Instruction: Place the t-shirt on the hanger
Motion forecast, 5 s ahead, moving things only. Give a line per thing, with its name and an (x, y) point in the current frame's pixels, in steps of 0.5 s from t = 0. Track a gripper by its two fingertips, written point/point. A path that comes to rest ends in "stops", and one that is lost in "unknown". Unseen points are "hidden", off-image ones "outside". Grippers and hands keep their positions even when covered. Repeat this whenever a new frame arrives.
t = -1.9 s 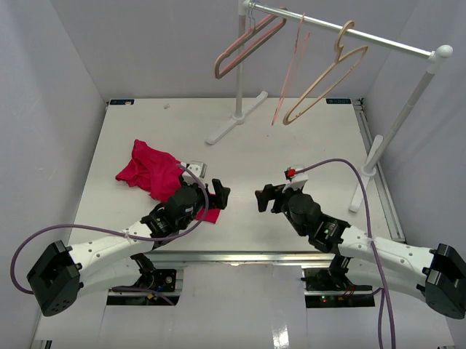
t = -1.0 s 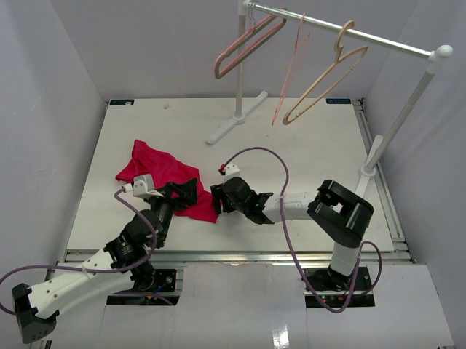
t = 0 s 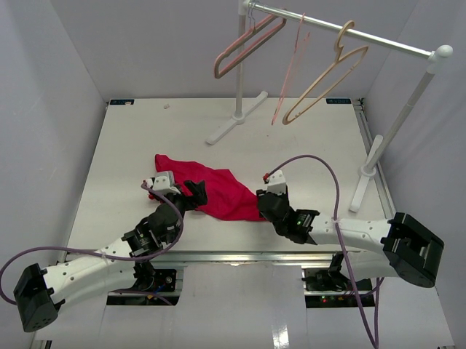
red t-shirt: (208, 191) (208, 191) (208, 190) (216, 195) (231, 204) (235, 206) (237, 205) (238, 205) (240, 204) (238, 208) (238, 208)
robot's left gripper: (180, 184)/(202, 180) (163, 185)/(183, 176) (161, 188)/(180, 178) (172, 185)/(195, 180) (190, 184)/(212, 185) (195, 184)/(214, 187) (196, 184)/(210, 186) (211, 181)/(211, 181) (210, 177)/(210, 177) (210, 181)/(210, 181) (210, 181)/(210, 181)
robot's right gripper: (261, 201)/(274, 198) (206, 207)/(215, 197) (193, 205)/(195, 202) (228, 185)/(228, 184) (250, 182)/(250, 182) (253, 185)/(254, 184) (255, 184)/(255, 184) (253, 188)/(253, 187) (270, 174)/(271, 174) (259, 162)/(283, 162) (277, 114)/(305, 123)

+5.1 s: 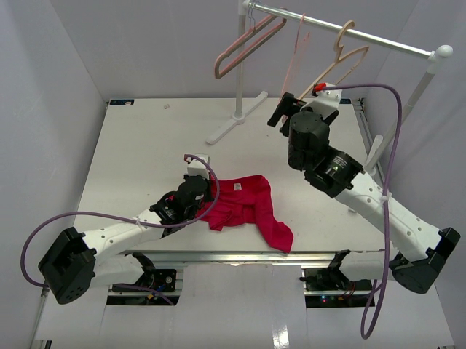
beige hanger: (329, 76) (330, 76) (329, 77) (331, 78) (334, 78) (333, 73) (323, 92) (312, 148) (286, 174) (277, 192) (273, 201)
robot's right gripper: (280, 105)/(308, 115) (297, 92)/(321, 101) (309, 96)/(324, 101) (317, 99)/(327, 102) (327, 99)/(329, 99) (333, 92)/(334, 92) (329, 111)/(330, 111) (322, 158)/(323, 158) (306, 192)/(307, 192) (304, 209)/(304, 209) (302, 217)/(302, 216)

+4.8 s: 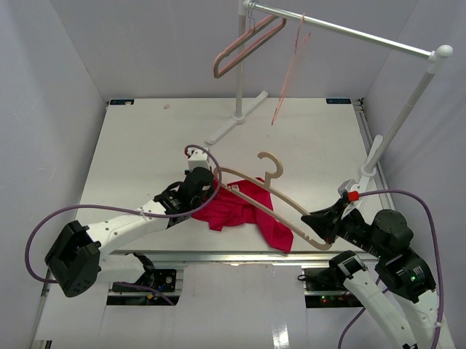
red t-shirt: (237, 208) (236, 208) (236, 208) (235, 207) (235, 207) (232, 205) (227, 201) (223, 198) (220, 196) (218, 195) (217, 199)
beige hanger: (272, 200) (275, 203) (276, 205) (273, 204) (270, 201) (264, 192) (255, 189) (246, 181) (245, 182) (247, 186) (243, 192)
robot's left gripper: (210, 179)/(210, 179) (207, 176)/(207, 176) (208, 176)/(208, 176) (210, 175)/(210, 175) (212, 174)/(212, 174) (216, 166)/(216, 166) (218, 159)/(218, 159) (239, 166)/(239, 166) (234, 168)/(245, 178) (213, 152)/(224, 168) (228, 161)/(231, 182)
robot's right gripper: (302, 216)/(302, 215) (305, 220)/(306, 219) (308, 221)/(308, 221) (306, 221)/(307, 220) (300, 216)/(301, 215) (292, 207)/(292, 206) (282, 205)/(282, 205) (272, 195)/(273, 195) (273, 197)/(273, 196) (277, 200)/(277, 199) (275, 206)/(275, 205)

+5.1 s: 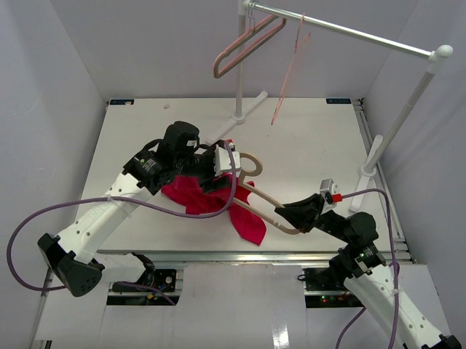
red t-shirt: (217, 200) (212, 203) (208, 205) (206, 208) (211, 210) (212, 204) (215, 202) (216, 203) (216, 203) stops
beige hanger: (242, 193) (238, 198) (237, 197) (234, 198) (237, 197) (234, 180) (234, 173) (234, 172) (234, 172) (235, 173) (233, 176)
robot's left gripper: (230, 164)/(231, 186) (232, 192)/(231, 195) (231, 192)/(231, 195) (229, 193)/(229, 196) (232, 200)/(233, 202) (229, 179)/(230, 181) (230, 173)/(232, 175) stops
robot's right gripper: (275, 208)/(275, 207) (274, 209)/(275, 208) (277, 193)/(281, 187) (276, 189)/(278, 186) (278, 178)/(288, 165) (282, 179)/(294, 169) (276, 186)/(286, 183) (261, 190)/(269, 186) (253, 195)/(262, 191) (248, 194)/(257, 191) (254, 189)/(254, 189)

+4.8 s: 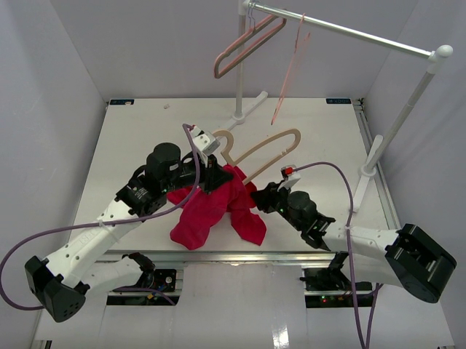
red t-shirt: (216, 204) (223, 203) (231, 200) (232, 199) (231, 204) (233, 213) (234, 215) (255, 213) (268, 207) (273, 204) (275, 207)
beige hanger: (235, 172) (230, 182) (228, 188) (231, 191) (235, 197) (237, 205) (238, 207) (254, 200) (265, 191) (271, 187) (278, 193)
robot's left gripper: (231, 174)/(233, 176) (227, 183)/(228, 185) (219, 189)/(220, 191) (219, 191)/(220, 193) (230, 197)/(231, 199) (232, 206)/(233, 208) (234, 209)/(234, 211) (221, 180)/(226, 190) (200, 166)/(213, 180) (194, 169)/(208, 179) (190, 168)/(190, 168)
robot's right gripper: (251, 192)/(256, 191) (270, 171)/(271, 171) (292, 162)/(292, 162) (289, 153)/(289, 153) (265, 180)/(266, 179) (253, 194)/(259, 179) (234, 185)/(236, 173) (247, 169)/(248, 168) (260, 168)/(261, 167) (276, 153)/(277, 152) (283, 160)/(284, 159)

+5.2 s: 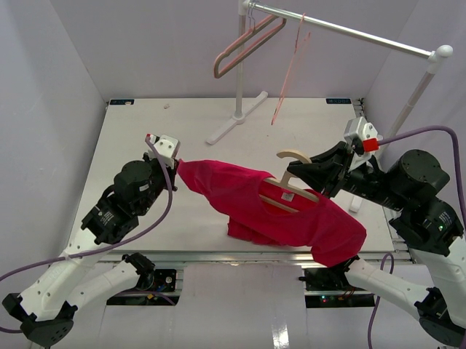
red t-shirt: (276, 211) (280, 217) (288, 214) (290, 218) (291, 219) (287, 218) (279, 214) (251, 212) (237, 214) (236, 216) (235, 217)
beige hanger: (280, 197) (277, 201) (288, 198) (290, 202) (290, 206) (287, 202) (269, 192) (243, 193) (236, 195) (235, 197) (233, 200)
robot's left gripper: (178, 161)/(178, 161) (184, 164)/(197, 172) (197, 180)/(207, 191) (202, 182)/(202, 182) (197, 172)/(197, 172) (184, 167)/(184, 167) (173, 160)/(185, 164) (199, 163)/(208, 175) (230, 175)/(234, 188) (239, 179)/(240, 185) (240, 183)/(240, 183)
robot's right gripper: (286, 165)/(287, 163) (275, 169)/(276, 168) (290, 166)/(291, 165) (292, 170)/(293, 169) (291, 176)/(291, 175) (290, 172)/(290, 171) (266, 162)/(267, 161) (236, 165)/(237, 164) (232, 168)/(232, 167) (231, 171)/(231, 170) (230, 172)/(230, 161)

